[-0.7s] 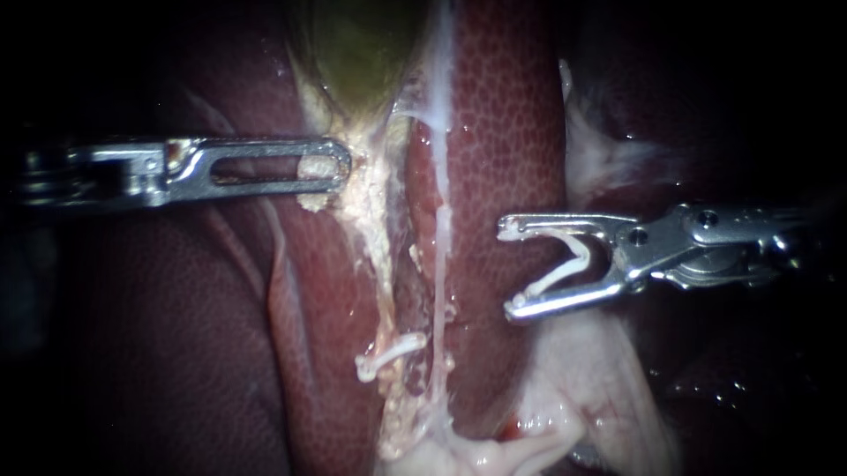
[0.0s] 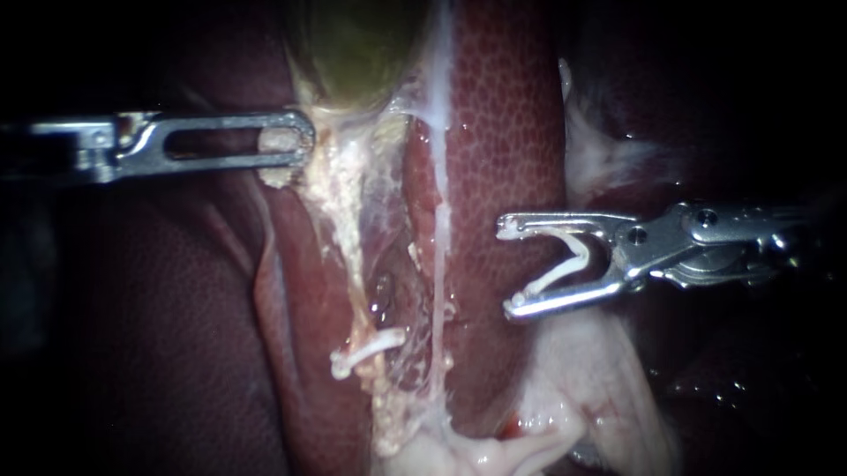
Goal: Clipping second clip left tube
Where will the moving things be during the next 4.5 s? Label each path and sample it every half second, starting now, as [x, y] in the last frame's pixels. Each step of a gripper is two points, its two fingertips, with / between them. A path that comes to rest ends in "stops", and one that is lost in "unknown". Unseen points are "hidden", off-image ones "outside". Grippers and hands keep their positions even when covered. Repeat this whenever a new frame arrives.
white surgical clip: [553, 264] [545, 265] [485, 283] [407, 304] [382, 322] [363, 345] [352, 356] [345, 357] stops
white surgical clip: [367, 352] [357, 351] [353, 350] [352, 350] [348, 353] [342, 355] [339, 356] [339, 359] stops
pale duct with tissue: [347, 245] [334, 241] [330, 240] [330, 241] [326, 243] [326, 243] [326, 244] stops
left gripper: [314, 135]/[306, 152] [295, 131]/[287, 148] [288, 131]/[281, 148] [289, 133]/[281, 150] [290, 135]/[282, 152] [292, 135]/[284, 152] stops
right gripper: [499, 223]/[506, 313] [491, 224]/[498, 314] [434, 243]/[440, 332] [361, 268]/[363, 354] [340, 283]/[335, 372] [317, 309]/[321, 395] [302, 325]/[313, 405] [297, 341]/[304, 391] [296, 352]/[300, 376] [296, 354]/[300, 370]

